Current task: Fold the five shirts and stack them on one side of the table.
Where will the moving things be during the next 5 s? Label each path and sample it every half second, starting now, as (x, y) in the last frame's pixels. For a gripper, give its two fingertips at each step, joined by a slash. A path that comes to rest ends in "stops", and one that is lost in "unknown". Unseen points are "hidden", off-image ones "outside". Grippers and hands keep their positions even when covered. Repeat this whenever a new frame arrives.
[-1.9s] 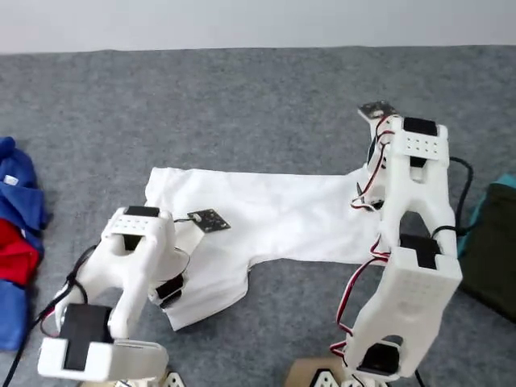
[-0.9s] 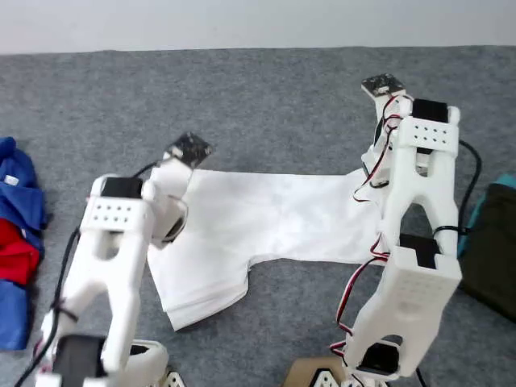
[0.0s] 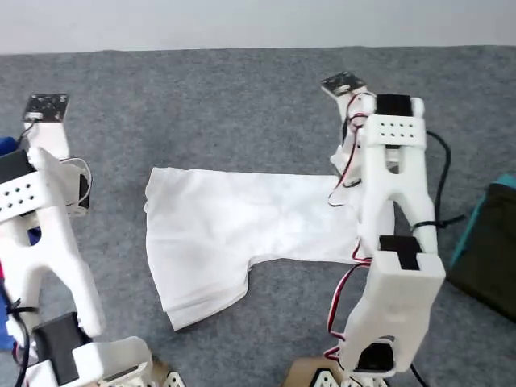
white shirt: (256, 231) (256, 231) (256, 231) (256, 231) (256, 231) (256, 232) (256, 235) (264, 222) (268, 216) stops
left gripper: (90, 214)/(81, 212) (26, 255)/(18, 260) outside outside outside outside outside outside outside outside outside
right gripper: (339, 177)/(348, 179) (284, 205)/(293, 203) (231, 268)/(241, 268) (207, 308)/(220, 305) (206, 310)/(226, 298) (205, 310)/(219, 300) (203, 311)/(210, 305) (202, 256)/(208, 251) (204, 227)/(210, 222) (229, 208)/(240, 208) (260, 185)/(275, 192)

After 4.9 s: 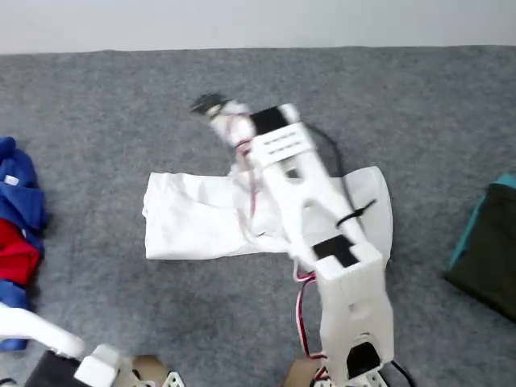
white shirt: (268, 216) (268, 216) (269, 217) (270, 217) (281, 216) (249, 214) (226, 215) stops
right gripper: (242, 189)/(256, 193) (333, 168)/(350, 185) (345, 178)/(361, 200) (359, 193)/(370, 208) (365, 185)/(372, 190) (254, 187)/(260, 190) (202, 196)/(208, 199) (190, 205)/(198, 208) (187, 214)/(195, 217) (183, 223)/(191, 226) (181, 230)/(190, 233)

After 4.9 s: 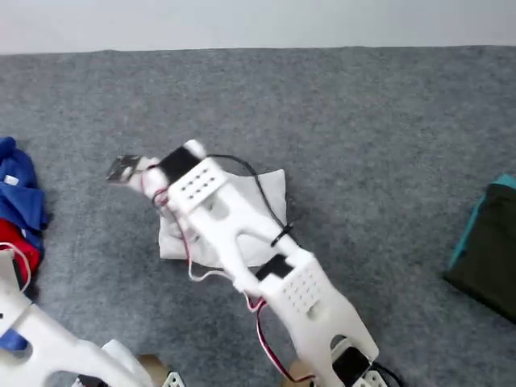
left gripper: (24, 293)/(16, 299) (24, 293)/(16, 299) (24, 293)/(16, 299) (23, 293)/(15, 299) (23, 293)/(15, 298) (70, 258)/(60, 259) (126, 238)/(112, 232) (167, 244)/(148, 228) (189, 245)/(174, 230) (185, 244)/(177, 235) (179, 261)/(171, 252)
right gripper: (180, 231)/(189, 234) (187, 228)/(196, 231) (193, 228)/(202, 232) (191, 241)/(200, 245) (177, 257)/(186, 261) (225, 210)/(235, 212) (300, 177)/(310, 179) (363, 183)/(372, 187) (400, 187)/(410, 192) stops

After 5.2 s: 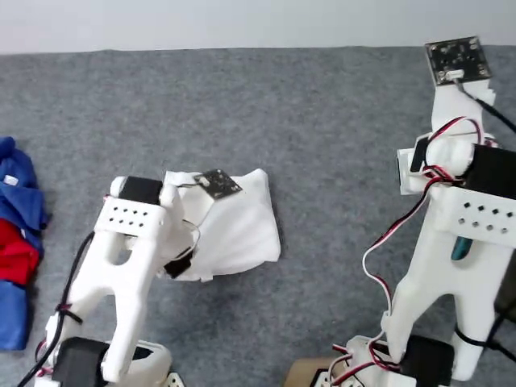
left gripper: (176, 273)/(168, 264) (172, 266)/(164, 258) (176, 268)/(167, 259) (173, 267)/(165, 258) (173, 267)/(165, 258) (173, 267)/(165, 258) (173, 264)/(165, 255) (173, 261)/(164, 252) (169, 251)/(159, 243) (164, 240)/(152, 231) (159, 223)/(148, 215)
right gripper: (400, 187)/(410, 192) (356, 193)/(367, 195) (301, 186)/(312, 186) (258, 179)/(269, 178) (247, 193)/(257, 192) (266, 177)/(275, 176) (261, 178)/(270, 177) (260, 175)/(270, 174) (258, 167)/(268, 166) (255, 159)/(266, 158) (265, 183)/(275, 181)

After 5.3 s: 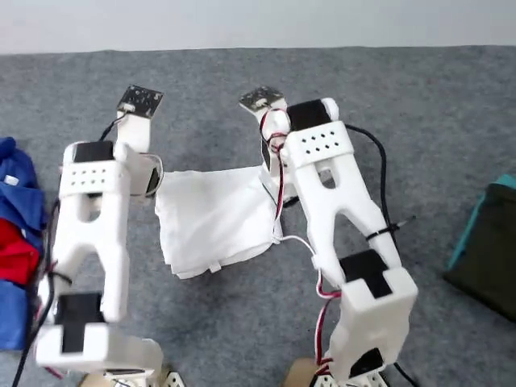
left gripper: (153, 198)/(142, 193) (165, 192)/(155, 186) (169, 205)/(160, 198) (171, 203)/(161, 198) (165, 182)/(155, 177) (169, 172)/(160, 167) (167, 189)/(158, 183) (164, 174)/(155, 169) (173, 185)/(162, 179) (178, 221)/(168, 215) (178, 260)/(168, 253)
right gripper: (273, 202)/(284, 200) (284, 228)/(293, 224) (258, 231)/(268, 227) (270, 243)/(280, 239) (272, 235)/(282, 231) (269, 217)/(279, 214) (267, 235)/(277, 232) (270, 235)/(280, 232) (268, 201)/(278, 198) (262, 180)/(273, 177) (259, 176)/(269, 173)

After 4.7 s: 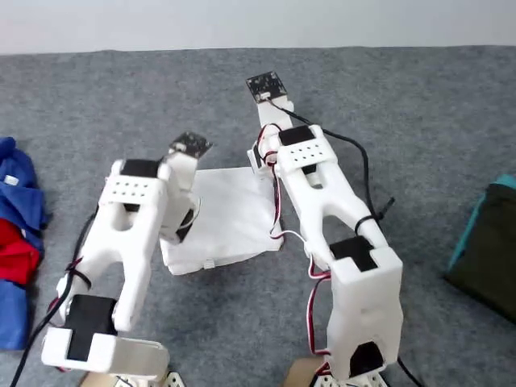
left gripper: (179, 243)/(169, 236) (177, 272)/(168, 264) (171, 245)/(161, 238) (158, 224)/(148, 218) (120, 226)/(109, 222) (74, 239)/(64, 237) (73, 237)/(62, 235) stops
right gripper: (259, 175)/(269, 172) (260, 177)/(269, 173) (263, 170)/(273, 167) (266, 166)/(276, 164) (264, 173)/(275, 177) (249, 181)/(260, 193) (248, 193)/(258, 214) (248, 198)/(255, 211) (247, 194)/(257, 207) (268, 203)/(280, 217) (268, 204)/(279, 215)

